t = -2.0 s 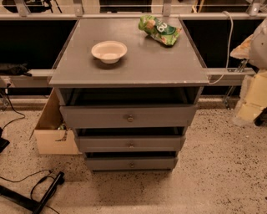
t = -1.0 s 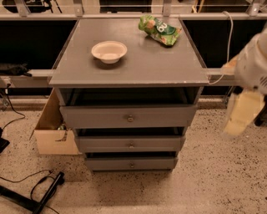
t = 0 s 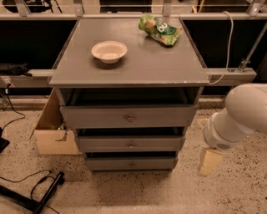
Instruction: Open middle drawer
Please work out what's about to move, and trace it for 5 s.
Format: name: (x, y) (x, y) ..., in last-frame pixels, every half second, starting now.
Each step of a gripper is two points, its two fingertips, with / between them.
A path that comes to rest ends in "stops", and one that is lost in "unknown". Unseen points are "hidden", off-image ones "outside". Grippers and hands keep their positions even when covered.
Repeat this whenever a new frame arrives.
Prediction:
gray wooden drawer: (130, 136) (130, 136) (130, 136) (130, 136) (130, 136) (130, 136) (130, 136) (130, 136) (130, 137) (130, 141) (130, 146)
robot gripper: (203, 174)/(199, 121) (195, 176)/(191, 127) (188, 178)/(183, 133) (174, 179)/(168, 138) (164, 176)/(159, 139) (161, 172)/(157, 138) (159, 169)/(157, 137) (157, 165)/(156, 136) (157, 160)/(157, 140) (159, 156)/(160, 147) (161, 159)/(161, 153)

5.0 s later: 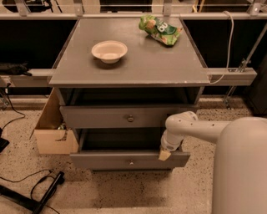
gray wooden drawer: (130, 146) (130, 147) (131, 149) (130, 149) (130, 149) (130, 150) (130, 150) (130, 150) (130, 152) (130, 155) (130, 160)
robot gripper: (161, 159)/(161, 153) (163, 161)/(163, 155) (165, 162)/(165, 158) (166, 162)/(166, 158) (166, 163)/(166, 158) (166, 168)/(166, 157) (167, 178)/(167, 152) (169, 183)/(169, 155) (170, 182)/(170, 162) (171, 179)/(171, 170) (171, 183)/(171, 177)

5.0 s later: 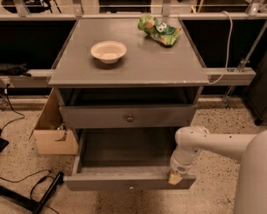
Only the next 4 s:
robot gripper: (171, 183)/(171, 177) (172, 183)/(173, 178) (173, 183)/(174, 178) (173, 183)/(173, 177) (173, 182)/(173, 177) (173, 182)/(173, 177) (173, 182)/(173, 177) (175, 193)/(173, 166) (181, 199)/(174, 155)

